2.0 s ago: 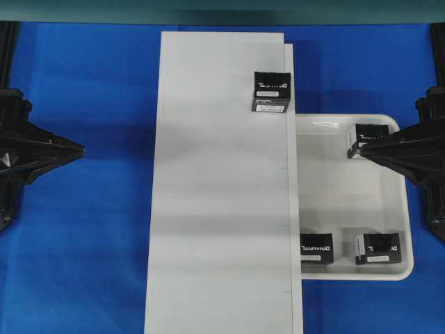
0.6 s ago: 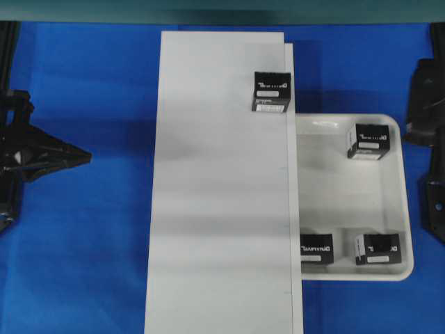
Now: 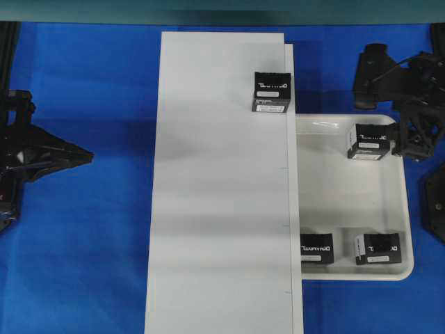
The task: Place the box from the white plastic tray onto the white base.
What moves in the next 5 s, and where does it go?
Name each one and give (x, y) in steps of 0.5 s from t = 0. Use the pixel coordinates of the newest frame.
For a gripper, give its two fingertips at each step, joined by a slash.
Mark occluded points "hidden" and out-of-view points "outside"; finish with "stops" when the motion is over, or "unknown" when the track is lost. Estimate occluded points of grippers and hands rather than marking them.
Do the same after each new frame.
black Dynamixel box: (368, 142) (368, 142) (368, 142) (368, 142) (372, 140) (395, 127) (377, 120) (331, 119) (288, 134) (273, 142) (272, 146)
robot's right gripper: (384, 145)/(389, 107) (374, 159)/(374, 114) (366, 164)/(366, 121) (366, 164)/(366, 128) (369, 159)/(370, 133) (397, 147)/(398, 117) (380, 140)/(380, 108) (333, 140)/(331, 108) (287, 154)/(283, 123) (270, 162)/(268, 132) (270, 165)/(268, 137)

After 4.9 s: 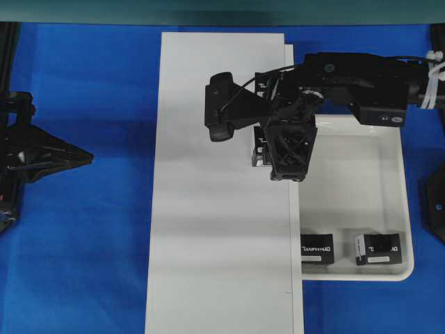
robot's left gripper: (76, 147)/(76, 147) (76, 147)/(76, 147) (76, 147)/(76, 147) (77, 150)/(77, 150) (77, 156)/(77, 156) (78, 157)/(78, 157) (78, 156)/(78, 156) (76, 154)/(76, 154) (60, 145)/(60, 145) (45, 151)/(45, 151) (42, 157)/(42, 157)
robot's right gripper: (269, 165)/(268, 136) (269, 166)/(267, 137) (270, 168)/(268, 139) (270, 168)/(268, 139) (267, 177)/(264, 132) (262, 171)/(262, 125) (254, 152)/(260, 99) (254, 168)/(260, 113) (302, 173)/(300, 110) (402, 185)/(392, 123) (431, 188)/(418, 127)

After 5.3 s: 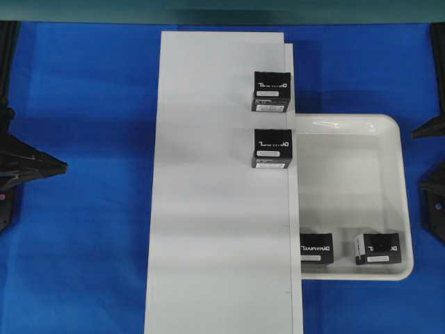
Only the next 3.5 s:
robot's right gripper: (428, 193)/(415, 133) (426, 193)/(414, 133) (422, 193)/(410, 134) (428, 189)/(416, 129) (430, 185)/(420, 124) (441, 186)/(430, 125) (438, 188)/(427, 127) (437, 188)/(427, 127)

